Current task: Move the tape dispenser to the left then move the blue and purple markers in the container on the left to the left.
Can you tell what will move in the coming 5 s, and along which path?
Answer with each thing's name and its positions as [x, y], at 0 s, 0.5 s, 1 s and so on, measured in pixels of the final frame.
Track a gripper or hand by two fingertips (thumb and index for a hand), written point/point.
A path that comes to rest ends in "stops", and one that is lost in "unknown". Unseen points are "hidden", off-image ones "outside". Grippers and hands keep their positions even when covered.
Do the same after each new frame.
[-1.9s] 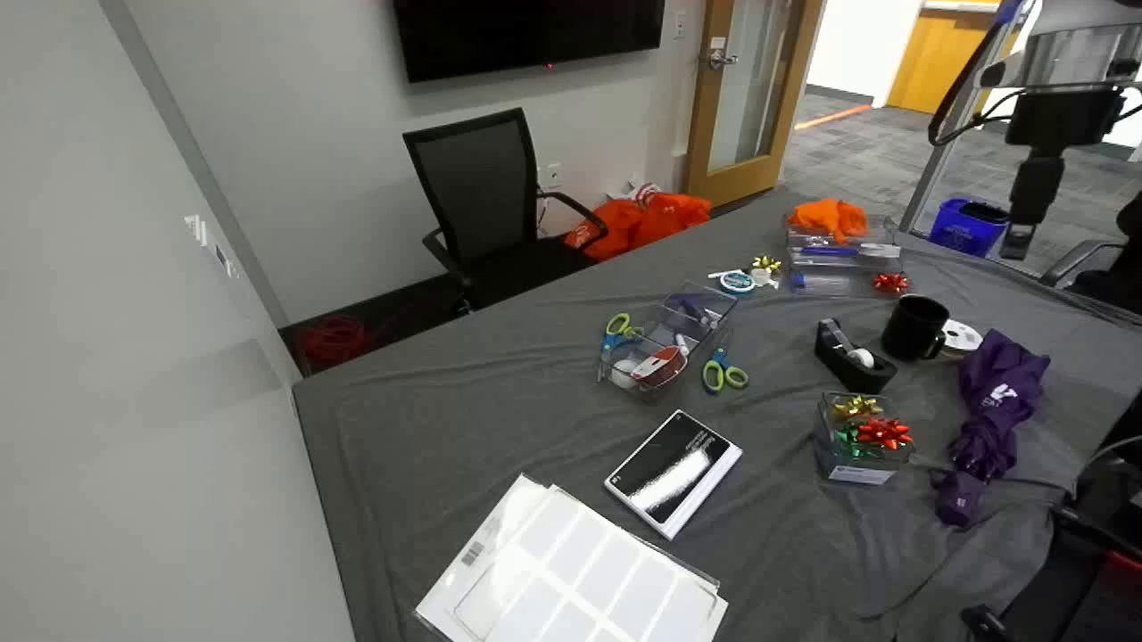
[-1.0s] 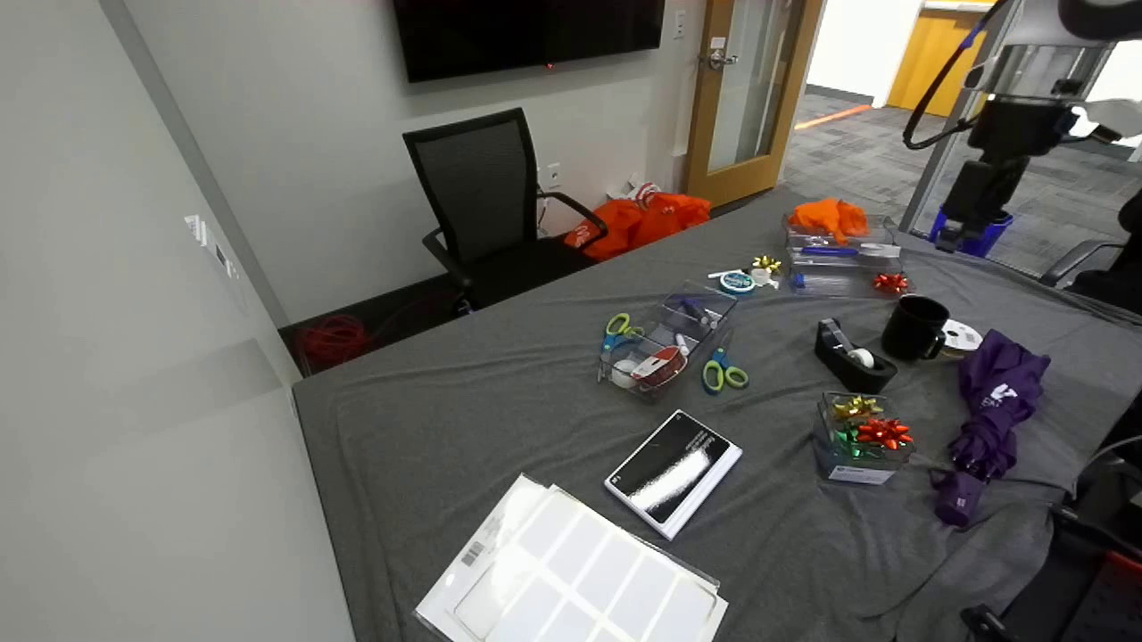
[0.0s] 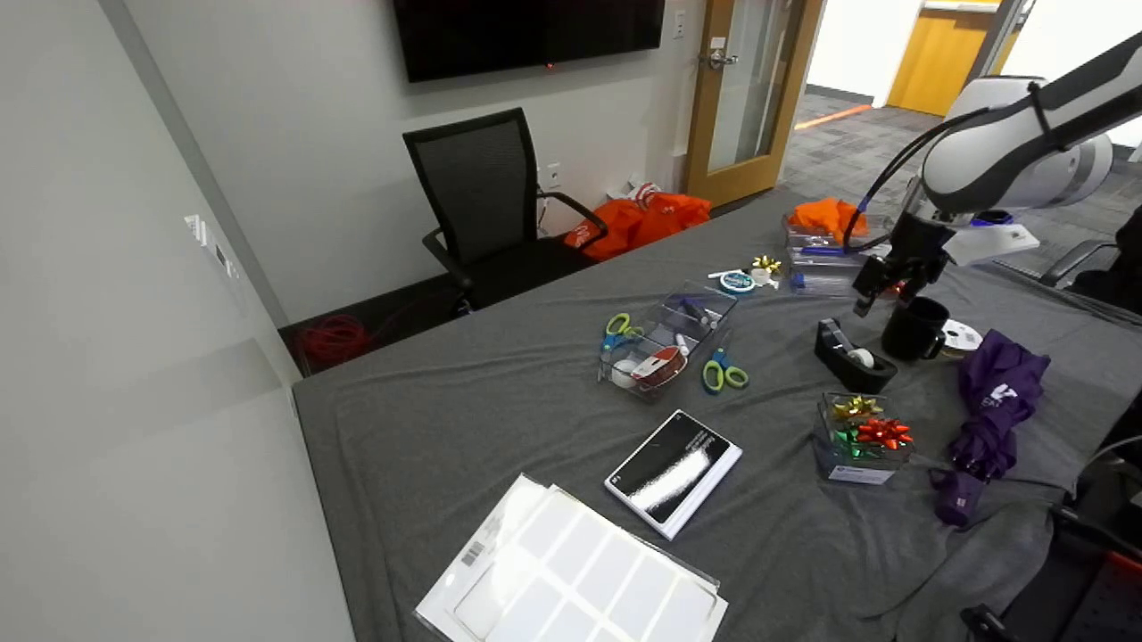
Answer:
gripper: [900, 302]/[863, 312] [886, 332]/[850, 342] [897, 336]/[862, 348] [896, 333]/[864, 343] [884, 351]/[852, 356] [883, 351]/[851, 357] [877, 353]/[843, 359] [887, 357]/[851, 369] [875, 366]/[849, 375] [872, 366]/[847, 374] [853, 358]/[827, 364]

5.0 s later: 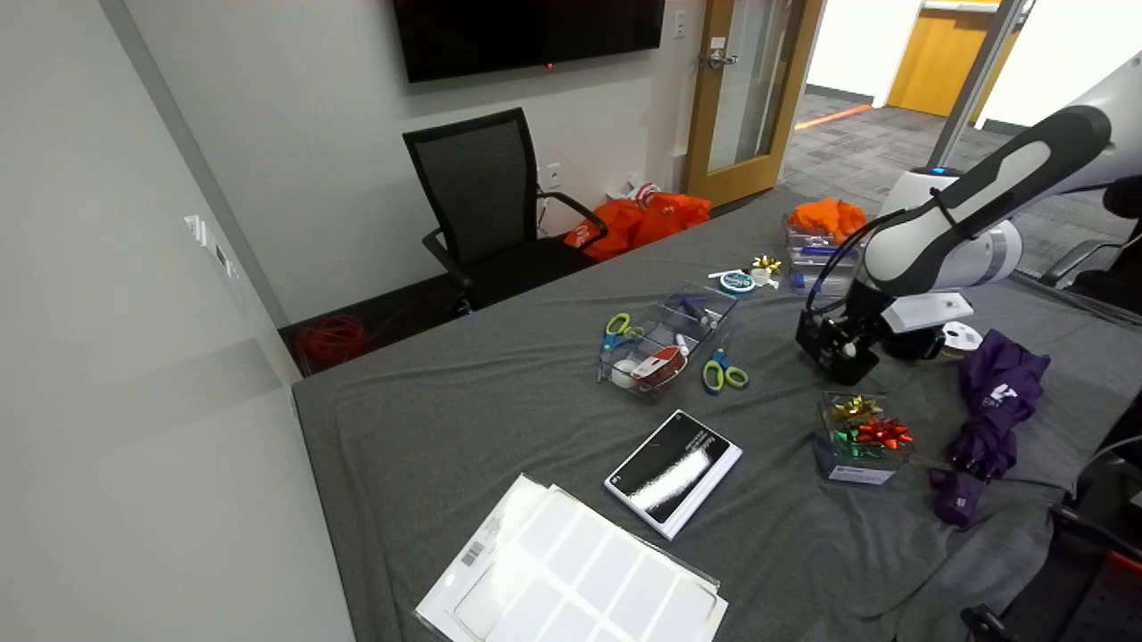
black tape dispenser: [837, 348] [822, 344] [807, 338] [792, 330] [775, 338] [751, 378] [717, 407] [690, 433] [678, 452] stops
gripper: [853, 358]/[827, 364] [842, 356]/[809, 359] [813, 355]/[774, 351] [805, 345]/[764, 337] [797, 357]/[757, 345] [770, 403]/[731, 385] [734, 431]/[701, 407] [704, 442]/[676, 416] [689, 456]/[661, 430] [687, 460]/[650, 425] [690, 444]/[648, 406]

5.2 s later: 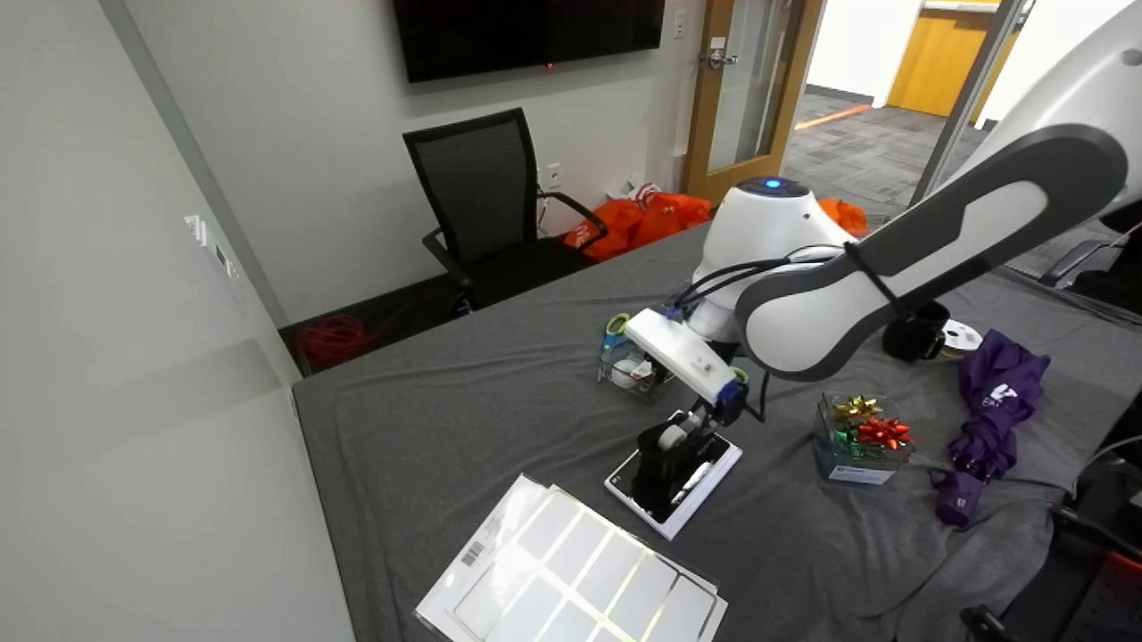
gripper: [701, 427]/[656, 389] [753, 376]/[701, 344] [773, 351]/[721, 320] [767, 334]/[720, 302] [774, 324]/[727, 295] [784, 311]/[739, 282] [783, 310]/[738, 281] [775, 296]/[734, 263] [763, 301]/[727, 266] [769, 310]/[735, 277] [753, 307]/[718, 277]

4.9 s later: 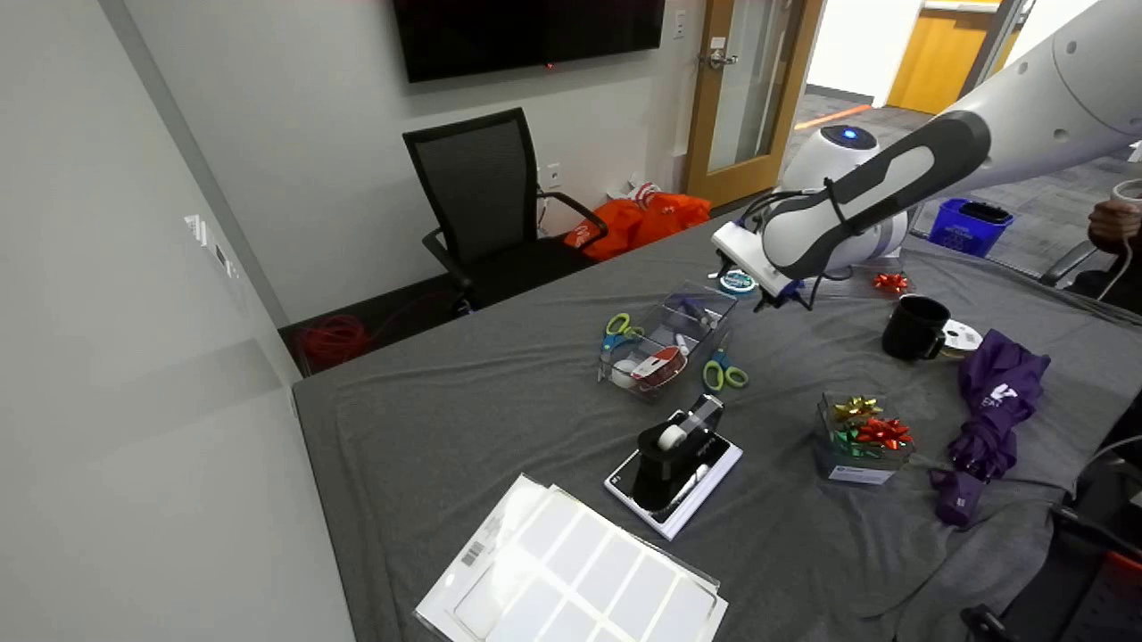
purple marker: [694, 314] [694, 314] [694, 314] [694, 314] [694, 314] [694, 314] [698, 313] [704, 312] [703, 305] [703, 292] [696, 292]
human hand: [1121, 203]/[1133, 216] [1112, 207]/[1126, 221] [1110, 210]/[1124, 225] [1109, 218]/[1123, 232] [1108, 224]/[1122, 238] [1107, 230]/[1121, 245] [1109, 231]/[1124, 245] [1115, 225]/[1129, 239] [1130, 198]/[1138, 212] [1131, 186]/[1138, 201] [1135, 184]/[1140, 200]
gripper: [758, 306]/[724, 276] [749, 312]/[711, 287] [743, 314]/[705, 291] [739, 309]/[697, 292] [737, 311]/[694, 299] [733, 321]/[690, 310] [720, 326]/[698, 321] [711, 325]/[703, 323] [709, 319]/[701, 317] [703, 291]/[695, 287] [692, 291]/[685, 287]

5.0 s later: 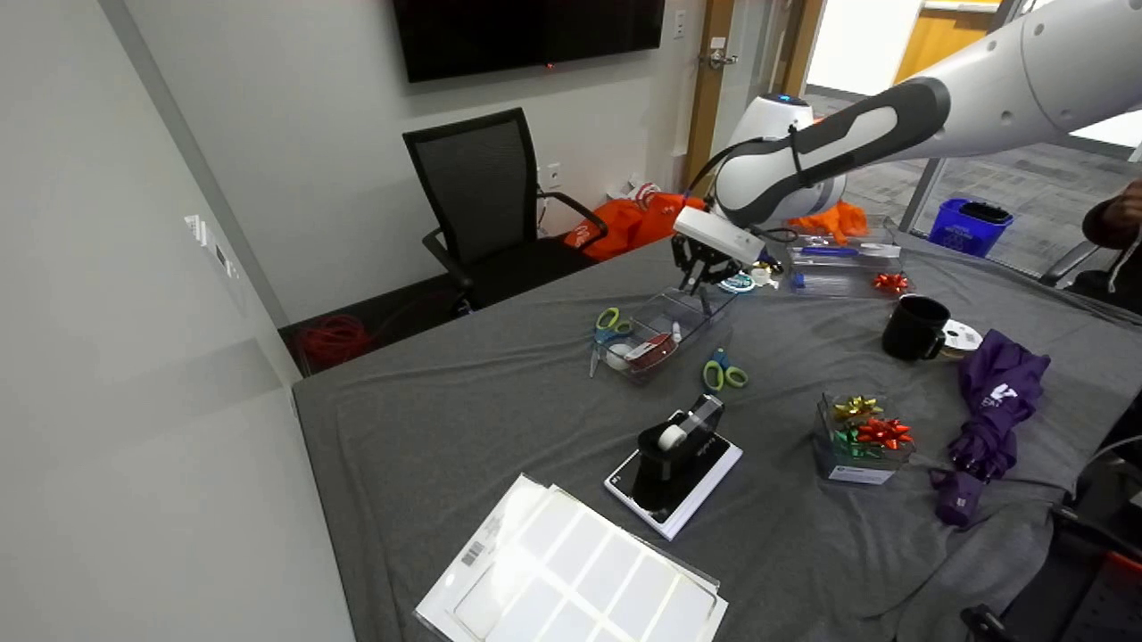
purple marker: [696, 292] [680, 303] [680, 321] [677, 324] stops
human hand: [1135, 184]/[1140, 200] [1137, 192]/[1140, 208] [1135, 203]/[1140, 218] [1129, 206]/[1137, 221] [1122, 208]/[1134, 224] [1113, 214]/[1127, 230] [1102, 220]/[1117, 236] [1099, 226]/[1114, 242] [1099, 231]/[1113, 247] [1118, 207]/[1130, 224] outside
gripper: [692, 291]/[685, 287] [684, 300]/[675, 297] [704, 321]/[695, 319] [724, 316]/[699, 314] [742, 293]/[696, 282] [734, 302]/[692, 282] [719, 322]/[682, 299] [719, 323]/[684, 299] [709, 321]/[692, 310] [703, 318]/[697, 314] [703, 302]/[696, 297]

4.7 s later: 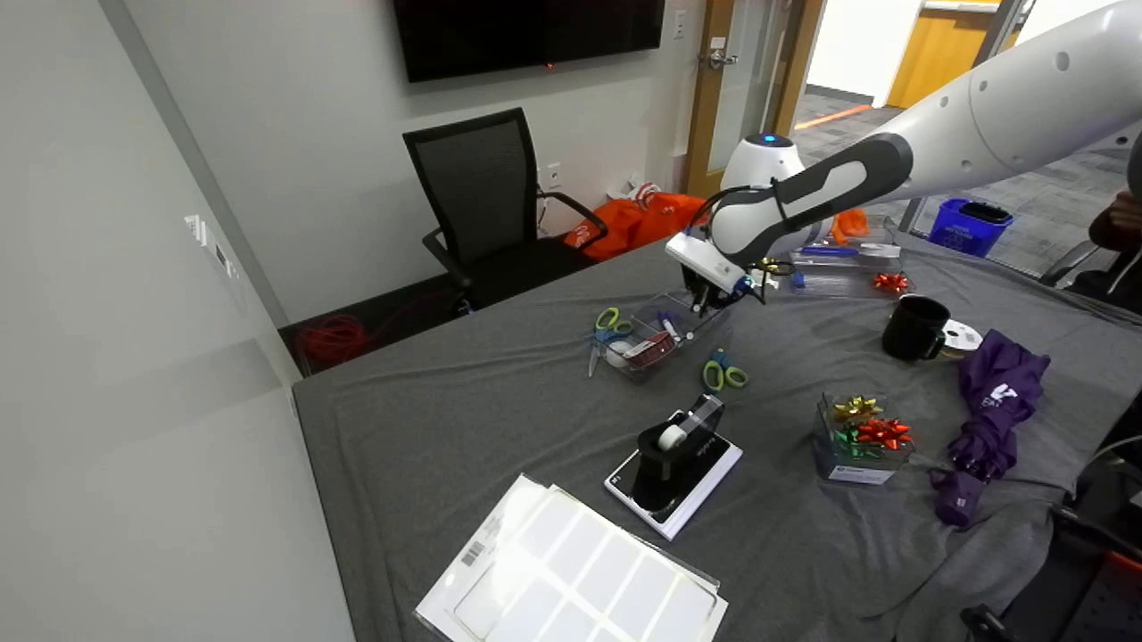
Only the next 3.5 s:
gripper: [702, 314]/[696, 310] [707, 294]/[699, 290] [719, 294]/[711, 292] [728, 304]/[720, 304] [730, 311]/[724, 314] [735, 318]/[727, 323] [748, 311]/[723, 324] [760, 300]/[718, 302]

